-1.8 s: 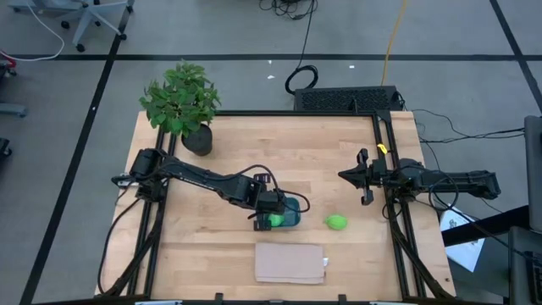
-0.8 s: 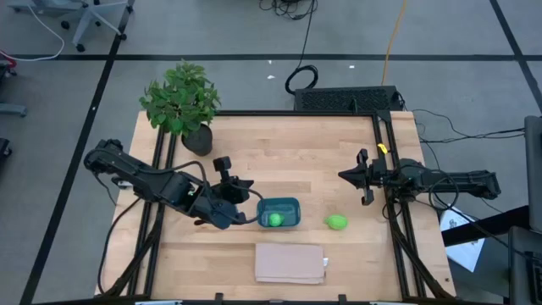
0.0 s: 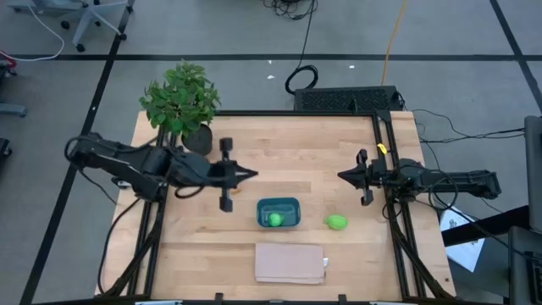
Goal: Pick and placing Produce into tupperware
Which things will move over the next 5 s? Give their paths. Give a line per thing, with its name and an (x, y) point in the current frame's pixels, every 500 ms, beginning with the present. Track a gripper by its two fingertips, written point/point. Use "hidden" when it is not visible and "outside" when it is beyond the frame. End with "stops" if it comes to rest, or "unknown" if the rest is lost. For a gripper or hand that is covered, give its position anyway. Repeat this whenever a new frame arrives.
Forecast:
robot's left gripper: (258, 170)/(258, 170) (234, 165)/(234, 165) (225, 176)/(225, 176) (222, 177)/(222, 177) (223, 179)/(223, 179) stops
robot's right gripper: (338, 175)/(338, 175) (338, 175)/(338, 175) (338, 176)/(338, 176) (339, 175)/(339, 175) (339, 176)/(339, 176) (339, 176)/(339, 176) (340, 174)/(340, 174) (333, 176)/(333, 176) (329, 182)/(329, 182) (333, 189)/(333, 189) (338, 207)/(338, 207)

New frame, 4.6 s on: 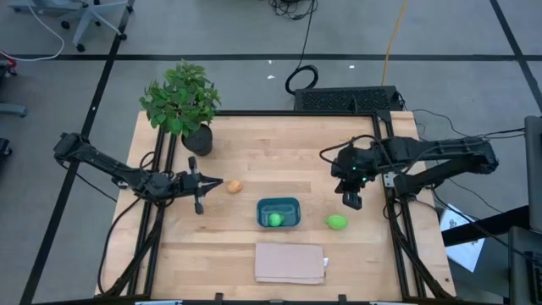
robot's right gripper: (335, 192)/(335, 192) (338, 210)/(338, 210) (343, 211)/(343, 211) (343, 215)/(343, 211) (339, 221)/(339, 206) (337, 224)/(337, 208) (335, 228)/(337, 210) (334, 231)/(335, 213) stops

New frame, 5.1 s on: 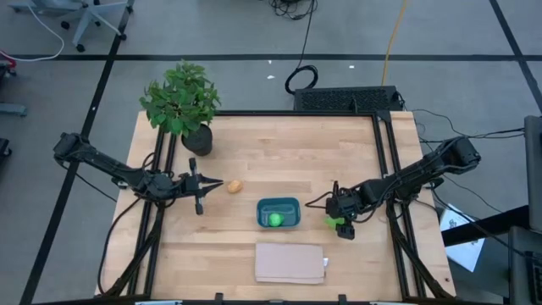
light green oval fruit: (335, 221) (333, 220) (329, 215) (324, 207) (315, 205) (298, 202) (287, 199) (283, 203) (281, 211) stops
robot's right gripper: (334, 231)/(335, 215) (333, 231)/(333, 220) (330, 225)/(330, 213) (326, 215)/(326, 204) (315, 213)/(315, 202) (301, 210)/(300, 198) (291, 207)/(289, 195) (291, 210)/(286, 198) (281, 212)/(276, 200) (285, 213)/(282, 201) (283, 218)/(280, 206)

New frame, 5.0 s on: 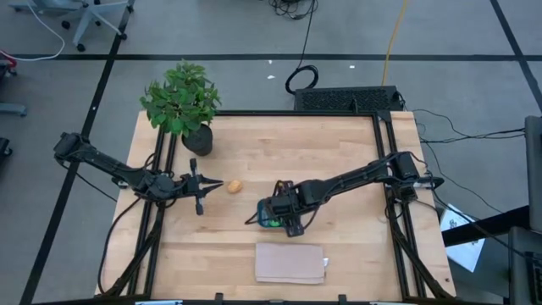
robot's right gripper: (283, 218)/(280, 206) (286, 217)/(285, 205) (286, 218)/(285, 206) (288, 219)/(286, 207) (288, 220)/(286, 207) (288, 222)/(286, 207) (287, 221)/(285, 206) (284, 215)/(283, 204) (283, 210)/(283, 210) (284, 210)/(283, 210) (283, 203)/(283, 203)

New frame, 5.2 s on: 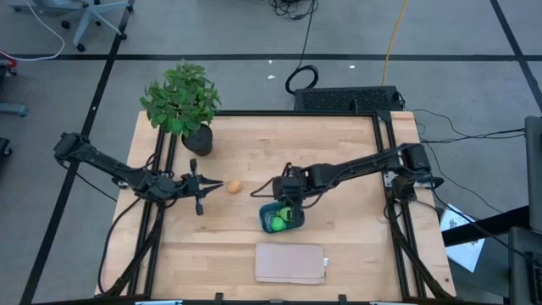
robot's right gripper: (285, 198)/(285, 197) (289, 194)/(289, 194) (292, 195)/(292, 195) (293, 200)/(293, 199) (294, 204)/(294, 204) (294, 204)/(294, 204) (293, 203)/(293, 203) (294, 204)/(294, 203) (296, 196)/(296, 196) (311, 179)/(311, 179) (334, 168)/(334, 168)

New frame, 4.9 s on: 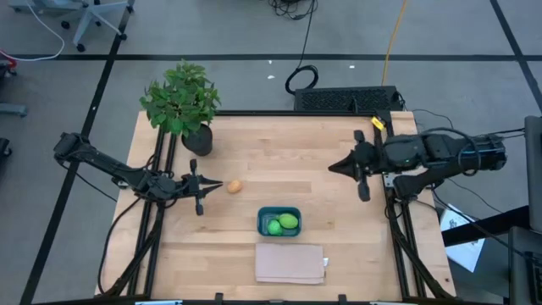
robot's left gripper: (223, 183)/(223, 185) (223, 183)/(223, 185) (223, 183)/(223, 185) (223, 183)/(223, 185) (223, 183)/(223, 185) (223, 183)/(223, 185) (223, 182)/(223, 184) (223, 182)/(223, 184) (224, 185)/(224, 187) (222, 172)/(222, 174) (235, 155)/(235, 157)
robot's right gripper: (330, 167)/(330, 167) (344, 172)/(344, 172) (359, 164)/(359, 164) (362, 171)/(362, 171) (366, 177)/(366, 177) (364, 173)/(364, 173) (350, 183)/(350, 183) (346, 192)/(346, 192) stops

